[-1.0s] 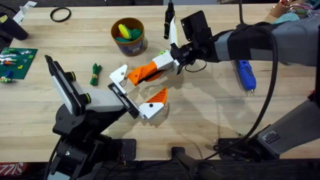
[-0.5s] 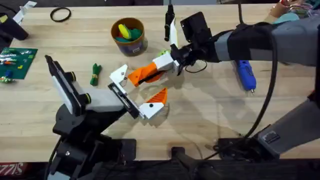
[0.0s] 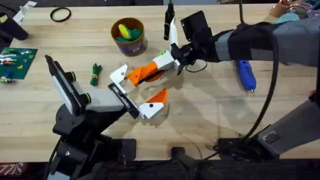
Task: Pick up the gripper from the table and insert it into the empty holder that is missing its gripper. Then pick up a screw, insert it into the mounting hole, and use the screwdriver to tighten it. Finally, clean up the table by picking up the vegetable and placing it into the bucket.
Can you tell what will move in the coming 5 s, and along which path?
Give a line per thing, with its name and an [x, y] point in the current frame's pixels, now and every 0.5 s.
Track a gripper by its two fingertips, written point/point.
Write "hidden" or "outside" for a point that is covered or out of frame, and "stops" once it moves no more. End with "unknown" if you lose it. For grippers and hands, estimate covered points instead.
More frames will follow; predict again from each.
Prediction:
left gripper: [127, 66]/[166, 87] [127, 66]/[166, 87] [126, 65]/[166, 86] [125, 65]/[166, 85] [130, 66]/[168, 90] [130, 67]/[168, 90] [127, 66]/[166, 87] [128, 67]/[167, 88] [129, 67]/[167, 90] [130, 67]/[167, 90] [142, 73]/[170, 98]
right gripper: [137, 80]/[140, 82] [135, 78]/[138, 80] [133, 79]/[136, 81] [131, 80]/[134, 82] [135, 81]/[138, 83] [133, 81]/[136, 83] [128, 80]/[131, 83] [127, 80]/[130, 83] [126, 80]/[130, 83] [125, 81]/[129, 83] [129, 76]/[134, 80]

